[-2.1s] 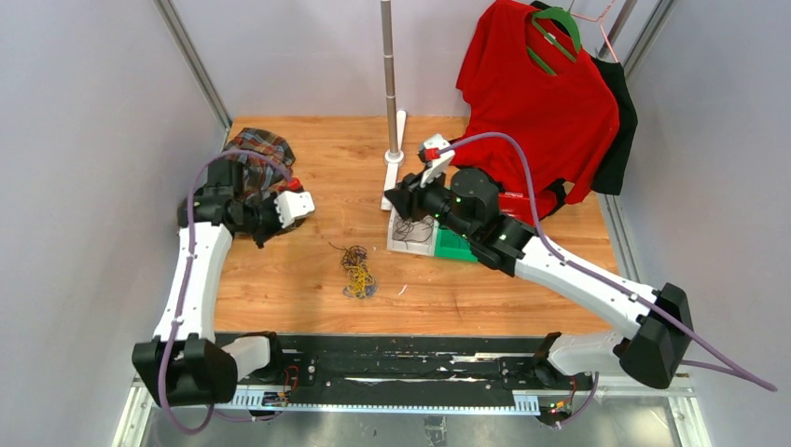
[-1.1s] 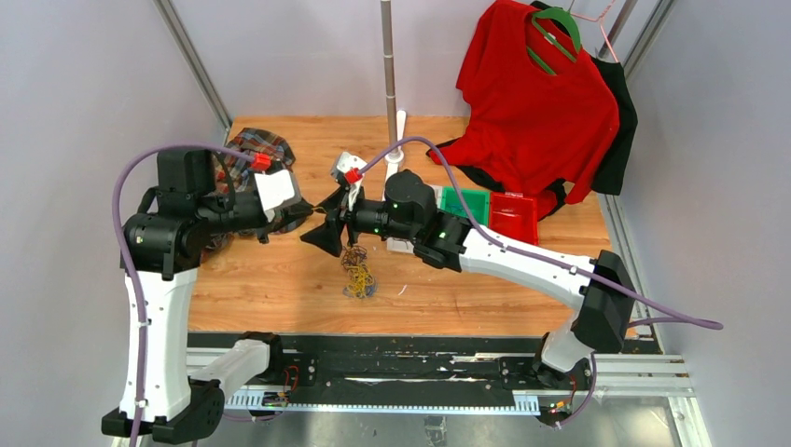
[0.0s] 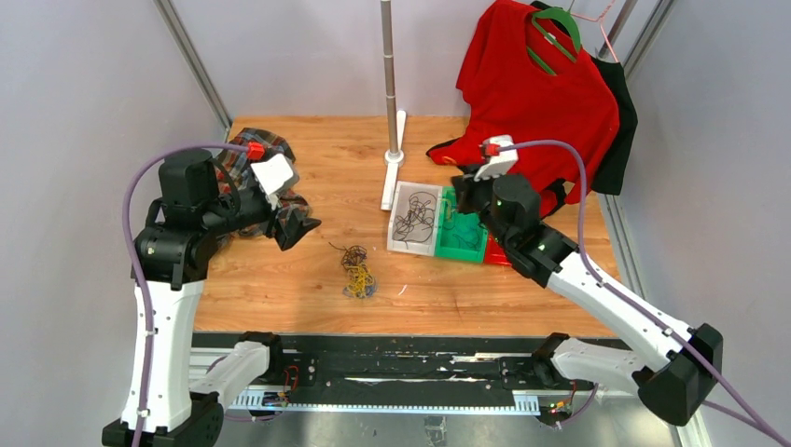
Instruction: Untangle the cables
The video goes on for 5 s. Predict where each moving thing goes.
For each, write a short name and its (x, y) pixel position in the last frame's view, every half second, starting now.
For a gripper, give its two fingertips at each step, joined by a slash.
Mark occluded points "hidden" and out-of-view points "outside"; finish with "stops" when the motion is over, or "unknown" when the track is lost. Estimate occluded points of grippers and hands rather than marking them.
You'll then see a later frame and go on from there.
yellow cable: (454, 204) hidden (507, 245) (504, 241) (505, 231) stops
robot's left gripper: (298, 180)/(322, 219) (294, 182)/(319, 219) (292, 183)/(317, 220) (308, 209)/(325, 241) (336, 237)/(342, 256) (350, 241)/(352, 254) (354, 244)/(355, 245) (346, 237)/(346, 237) (339, 226)/(339, 226) (338, 222)/(338, 222) (338, 213)/(338, 213)
robot's right gripper: (453, 178)/(454, 177) (518, 205)/(519, 205) (516, 206)/(538, 209) (490, 188)/(513, 191) (442, 210)/(458, 207) (433, 210)/(443, 208) (431, 209)/(436, 208) (424, 209)/(428, 208) (404, 214)/(410, 212) (384, 222)/(395, 217) (349, 244)/(363, 229)

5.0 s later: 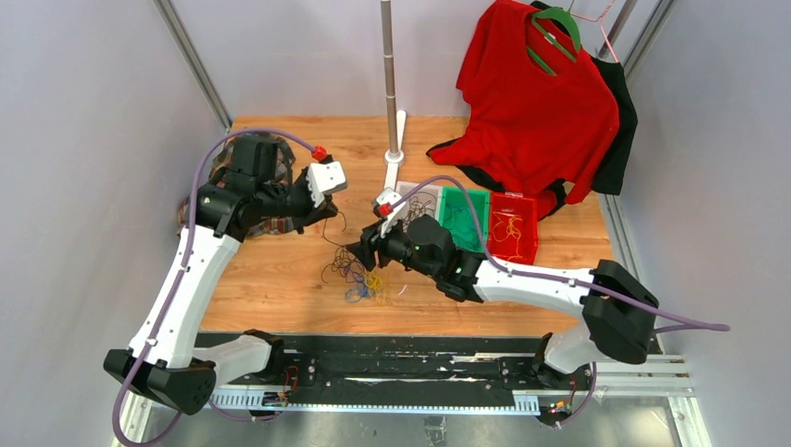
dark brown cable: (339, 253) (341, 252) (329, 234) (312, 208) (262, 160) (254, 143) (246, 154) (248, 152) (259, 153) (264, 159) (216, 161)
yellow cable: (374, 284) (377, 284) hidden hidden (351, 275) stops
dark blue cable: (353, 273) (352, 274) (351, 267) (349, 256) (336, 245) (338, 248) (280, 250) (288, 237) (317, 233) (320, 231) (330, 249)
robot's left gripper: (338, 213)/(338, 213) (336, 208)/(336, 208) (327, 189)/(327, 189) (262, 117)/(262, 117) (184, 35)/(184, 35) (155, 18)/(155, 18) (194, 42)/(194, 42) (200, 52)/(200, 52) (206, 56)/(206, 56) (204, 57)/(204, 57) (151, 14)/(151, 14)
robot's right gripper: (347, 245)/(361, 230) (327, 244)/(340, 227) (324, 250)/(335, 236) (346, 270)/(356, 261) (358, 272)/(361, 269) (354, 257)/(366, 246) (321, 242)/(337, 220) (284, 252)/(298, 226) (301, 232)/(303, 229) (315, 239)/(315, 239) (340, 259)/(340, 258)

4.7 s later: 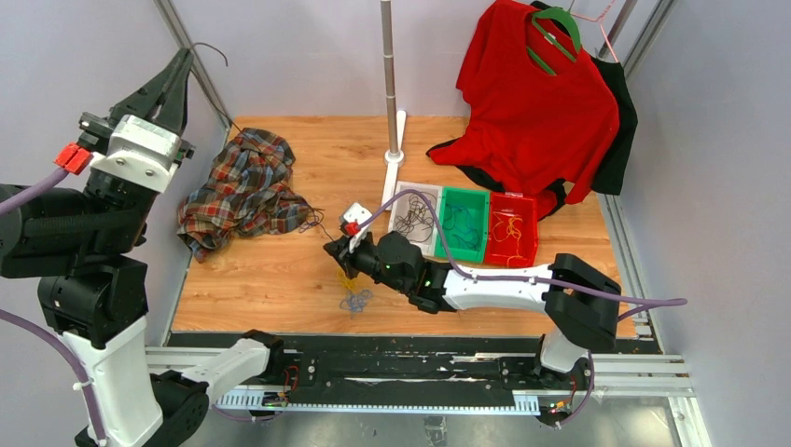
dark brown cable: (266, 161) (187, 161) (167, 173) (239, 212) (302, 248) (309, 251) (312, 247) (331, 232) (366, 196) (410, 194) (415, 206)
dark blue cable: (321, 230) (335, 260) (348, 279) (358, 279) (365, 279) stops
robot's left gripper: (193, 46)/(193, 46) outside outside (222, 80)/(222, 80) (259, 129)/(259, 129) (265, 142)/(265, 142) (275, 146)/(275, 146) (284, 152)/(284, 152) (317, 191)/(337, 234) (310, 216)/(326, 256) (307, 215)/(323, 256)
robot's right gripper: (324, 246)/(324, 245) (343, 260)/(343, 260) (343, 276)/(360, 259) (321, 213)/(345, 185) (308, 231)/(328, 199) (320, 224)/(341, 192) (326, 234)/(343, 194) (311, 206)/(312, 205) (403, 142)/(403, 142) (422, 154)/(423, 153) (434, 177)/(434, 176)

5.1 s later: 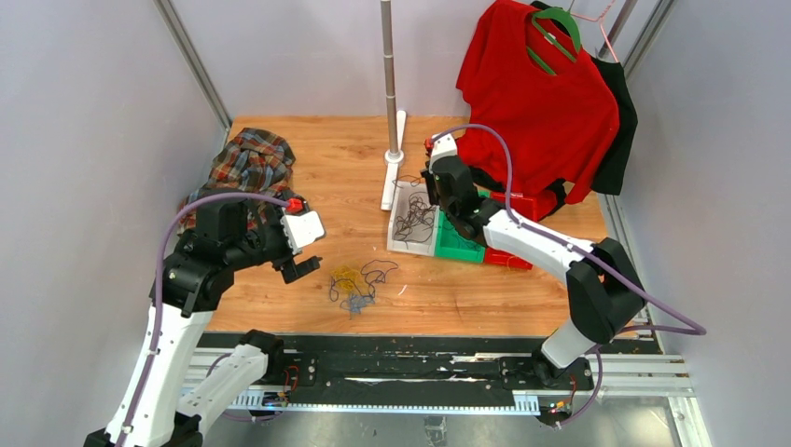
robot's left gripper: (307, 215)/(323, 256) (306, 214)/(322, 255) (305, 213)/(321, 254) (308, 217)/(323, 257) (311, 224)/(323, 262) (326, 236)/(334, 268) (336, 254)/(342, 274) (339, 263)/(341, 273) (338, 265)/(340, 271) (333, 265)/(333, 265) (332, 265)/(332, 265)
robot's right gripper: (435, 179)/(436, 178) (436, 201)/(438, 201) (422, 208)/(434, 201) (404, 207)/(420, 196) (413, 214)/(418, 211) (405, 194)/(427, 182) (389, 256)/(408, 241) (382, 271)/(401, 260) (379, 271)/(390, 268) (384, 268)/(396, 264) (374, 277)/(394, 276)

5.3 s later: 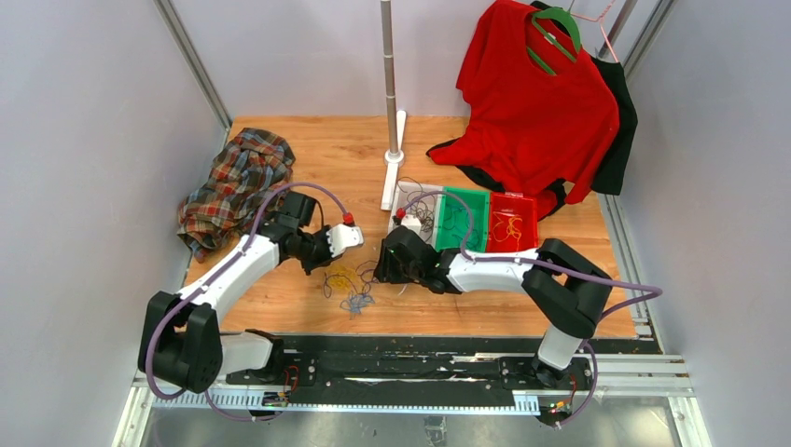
yellow cable: (337, 280) (329, 278) (326, 277) (326, 278) (326, 278) (325, 271) (321, 270) (312, 279) (309, 277) (308, 270) (309, 269)
dark blue cable: (358, 278) (356, 275) (351, 276) (349, 277) (353, 274) (378, 252) (382, 245) (341, 279) (329, 288) stops
robot's left gripper: (330, 264)/(330, 264) (319, 260)/(319, 260) (313, 259)/(313, 259) (314, 261)/(314, 261) (314, 262)/(314, 262) (307, 258)/(307, 258) (301, 258)/(301, 258) (294, 266)/(294, 266) (301, 253)/(301, 253) stops
robot's right gripper: (376, 273)/(385, 272) (377, 259)/(378, 259) (358, 271)/(376, 267) (358, 272)/(373, 268) (377, 271)/(379, 271) (399, 238)/(400, 238) (471, 192)/(472, 192) (510, 157)/(512, 157) (382, 247)/(399, 235) (325, 293)/(336, 277) (328, 306)/(336, 289)

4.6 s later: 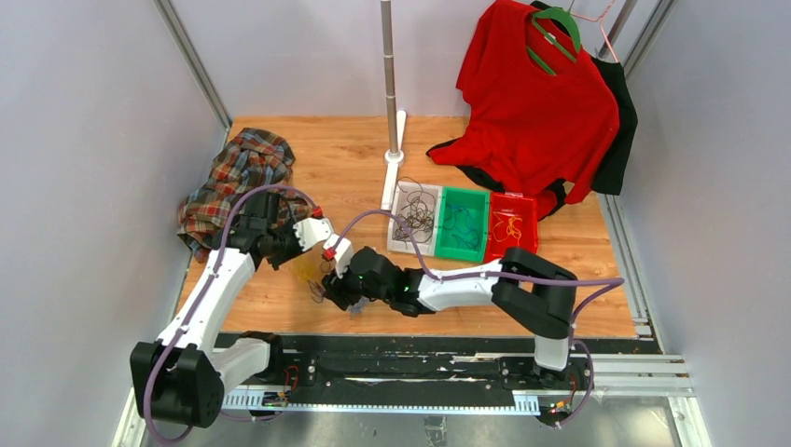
yellow cable: (308, 267) (309, 269) (311, 271) (313, 272) (315, 269) (316, 271) (312, 278) (310, 265) (318, 256) (319, 250) (327, 248)
dark blue cable: (325, 288) (326, 287) (327, 287) (330, 287) (342, 270) (386, 217) (443, 171) (466, 175) (464, 207) (463, 222) (463, 222)
robot's left gripper: (291, 253)/(291, 253) (296, 250)/(296, 250) (301, 255)/(301, 255) (301, 256)/(301, 256) (299, 254)/(299, 254) (292, 260)/(292, 260) (285, 265)/(285, 265) (297, 232)/(297, 232) (304, 232)/(304, 232) (302, 229)/(302, 229) (307, 224)/(307, 224)
robot's right gripper: (323, 295)/(334, 278) (329, 306)/(337, 289) (336, 282)/(350, 269) (330, 277)/(342, 270) (346, 265)/(347, 265) (385, 197)/(386, 197) (477, 136)/(478, 136) (488, 148)/(488, 148) (485, 173)/(486, 173) (466, 185)/(488, 182) (383, 213)/(406, 200)

